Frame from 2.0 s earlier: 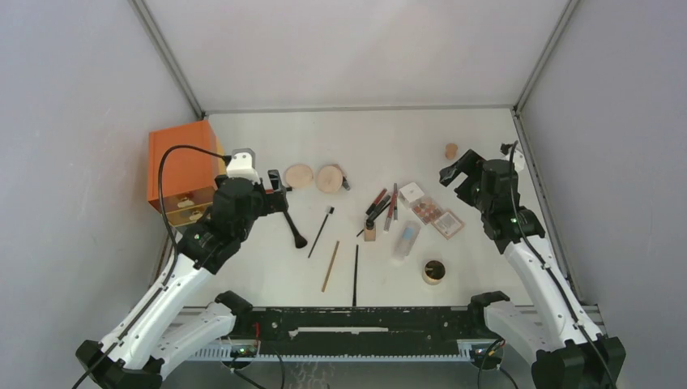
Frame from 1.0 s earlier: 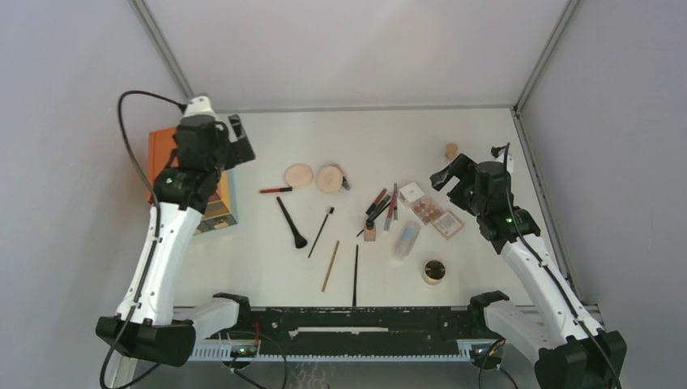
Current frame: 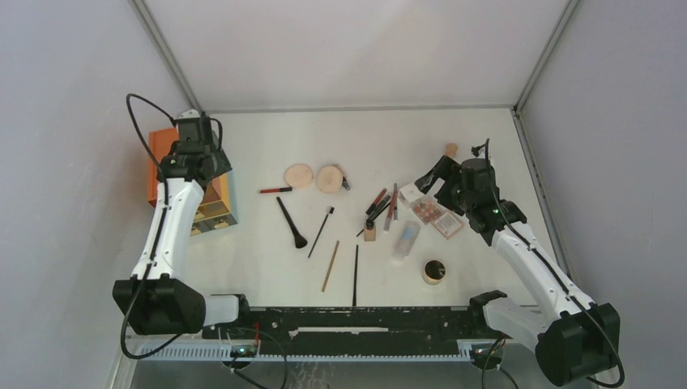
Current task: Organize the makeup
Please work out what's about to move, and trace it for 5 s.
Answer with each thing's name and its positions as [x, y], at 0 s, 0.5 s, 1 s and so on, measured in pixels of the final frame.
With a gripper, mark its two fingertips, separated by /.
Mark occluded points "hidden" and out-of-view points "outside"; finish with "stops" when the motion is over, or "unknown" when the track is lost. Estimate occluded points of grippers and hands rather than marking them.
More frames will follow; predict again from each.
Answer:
orange drawer organizer: [193, 178] [193, 178] [196, 178] [205, 175] [208, 171] [208, 170] [208, 170] [208, 170] [208, 170] [213, 161] [230, 148]
clear drawer with gold handle: [206, 212] [206, 212] [209, 210] [220, 204] [227, 200] [227, 200] [227, 200] [227, 200] [227, 200] [227, 191] [240, 179]
robot's left gripper: [202, 173]/[219, 166] [206, 164]/[221, 158] [206, 160]/[221, 153] [222, 141]/[232, 136] [229, 139]/[252, 133] [161, 188]/[180, 172] [186, 212]/[197, 196] [176, 206]/[192, 187] [159, 178]/[172, 161] [176, 157]/[183, 147] [188, 138]/[195, 129]
robot's right gripper: [418, 182]/[441, 197] [418, 184]/[442, 199] [421, 186]/[445, 201] [427, 193]/[450, 208] [428, 193]/[451, 209] [422, 193]/[445, 208] [419, 193]/[442, 208] [421, 191]/[442, 207] [414, 187]/[434, 202] [407, 184]/[427, 199] [411, 186]/[432, 201]

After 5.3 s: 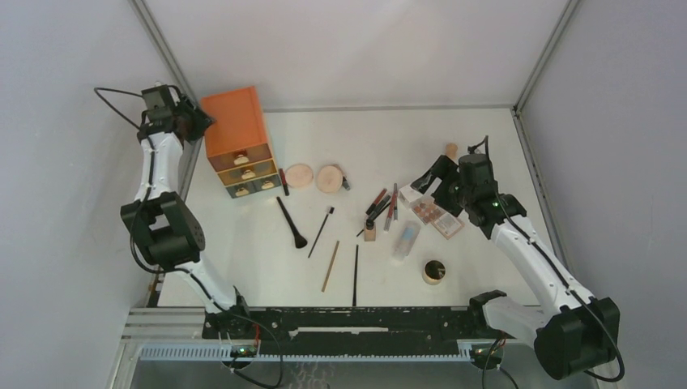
robot's left gripper: [206, 131]/[215, 120] [197, 142]/[220, 129] [231, 176]/[254, 168] [231, 168]/[252, 161] [241, 163]/[253, 159] [242, 179]/[255, 176] [243, 197]/[258, 193] [233, 180]/[268, 175] [305, 170]/[336, 177] [322, 164]/[353, 174] [335, 176]/[364, 185]
robot's right gripper: [413, 185]/[434, 200] [414, 192]/[436, 206] [413, 192]/[435, 206] [416, 192]/[438, 206] [415, 192]/[437, 207] [412, 196]/[434, 210] [411, 196]/[432, 210] [409, 195]/[431, 208] [424, 186]/[448, 198] [437, 186]/[461, 199] [439, 189]/[463, 202]

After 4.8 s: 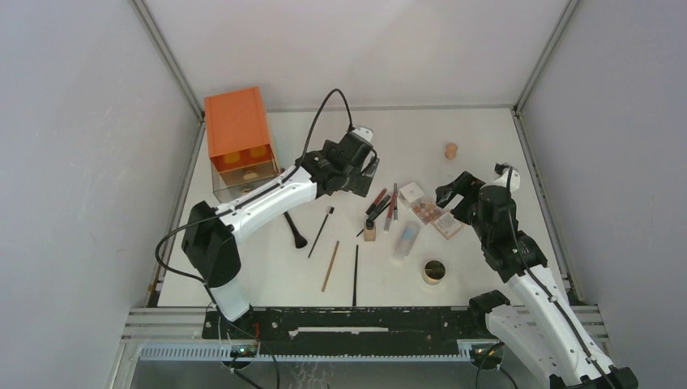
round peach powder puff: hidden hidden hidden [329, 179] [328, 178] [326, 177] hidden hidden [245, 175] hidden hidden
robot's left gripper: [332, 173]/[361, 184] [340, 201]/[369, 206] [333, 185]/[360, 188] [324, 166]/[344, 169] [338, 172]/[342, 172] [335, 162]/[335, 162] [260, 142]/[260, 142] [226, 158]/[251, 158] [235, 137]/[272, 136] [288, 147]/[322, 157] [279, 161]/[312, 171]
robot's right gripper: [439, 189]/[463, 202] [438, 191]/[462, 204] [431, 192]/[454, 205] [431, 192]/[454, 205] [429, 191]/[450, 204] [427, 191]/[449, 205] [425, 192]/[447, 206] [422, 193]/[443, 207] [447, 192]/[471, 210] [446, 151]/[471, 166] [444, 137]/[462, 145]

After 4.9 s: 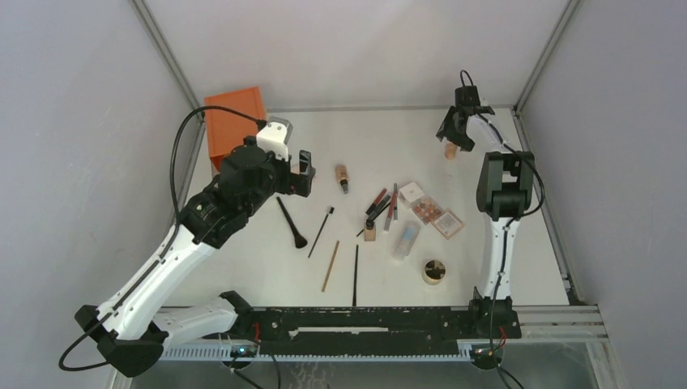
peach makeup sponge: [451, 150] [448, 153] [443, 159] [346, 131] [264, 143] [265, 160] hidden hidden hidden hidden hidden
robot's left gripper: [279, 159]/[313, 168] [271, 164]/[305, 172] [263, 168]/[298, 174] [206, 181]/[239, 167] [178, 186]/[207, 162] [182, 177]/[213, 156] [279, 147]/[313, 152] [316, 149]/[337, 156] [304, 155]/[320, 158] [302, 171]/[319, 174] [305, 174]/[306, 174]
robot's right gripper: [444, 140]/[462, 149] [441, 146]/[460, 154] [443, 161]/[446, 162] [330, 125]/[333, 124] [256, 146]/[259, 145] [256, 144]/[281, 137] [401, 159]/[429, 166] [420, 174]/[445, 185] [419, 177]/[443, 188] [416, 177]/[441, 189] [413, 180]/[437, 191]

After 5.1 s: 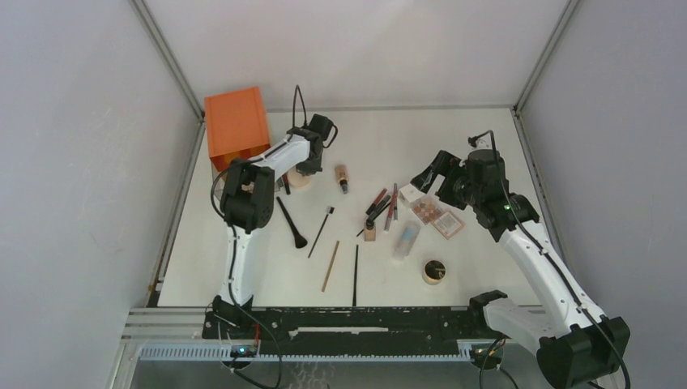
round peach powder puff: [298, 176] [314, 170] [270, 138] hidden hidden hidden hidden hidden [236, 168] stops
robot's left gripper: [306, 174]/[306, 174] [320, 165]/[320, 165] [264, 138]/[264, 138] [232, 165]/[251, 161] [270, 161]/[292, 164] [304, 160]/[325, 168] [303, 167]/[324, 174] [301, 166]/[323, 173] [325, 181]/[345, 187] stops
robot's right gripper: [413, 181]/[437, 192] [414, 181]/[437, 192] [416, 177]/[439, 188] [414, 178]/[438, 189] [443, 184]/[469, 200] [446, 211]/[471, 228] [442, 220]/[464, 236] [442, 220]/[462, 234] [434, 214]/[459, 229] [440, 228]/[462, 242] [433, 225]/[452, 236]

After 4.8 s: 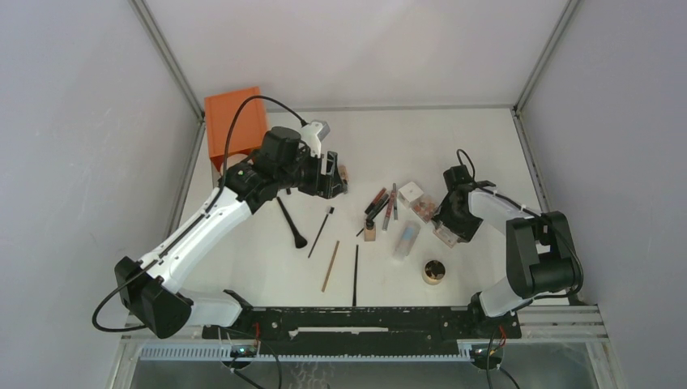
square pink compact: [449, 233] [440, 229] [437, 227] [437, 227] [437, 227] [437, 227] [435, 228] [433, 230] [431, 229] [419, 211] [377, 179]
dark red lipstick tube: [375, 200] [368, 197] [360, 191] stops
dark gray makeup tube: [378, 207] [375, 205] [368, 202] [362, 199] [357, 196] stops
robot's left gripper: [326, 181]/[345, 187] [327, 182]/[347, 188] [328, 183]/[347, 189] [329, 183]/[349, 190] [329, 184]/[348, 190] [329, 184]/[348, 190] [329, 187]/[348, 193] [330, 188]/[349, 194] [331, 189]/[350, 195] [328, 188]/[348, 194] [292, 168]/[315, 169]
robot's right gripper: [438, 228]/[458, 240] [431, 223]/[450, 234] [427, 214]/[440, 222] [431, 219]/[456, 234] [429, 221]/[456, 233] [433, 207]/[460, 216] [424, 214]/[450, 223] [422, 228]/[448, 236] [419, 232]/[444, 235] [423, 217]/[445, 222] [360, 186]/[382, 185]

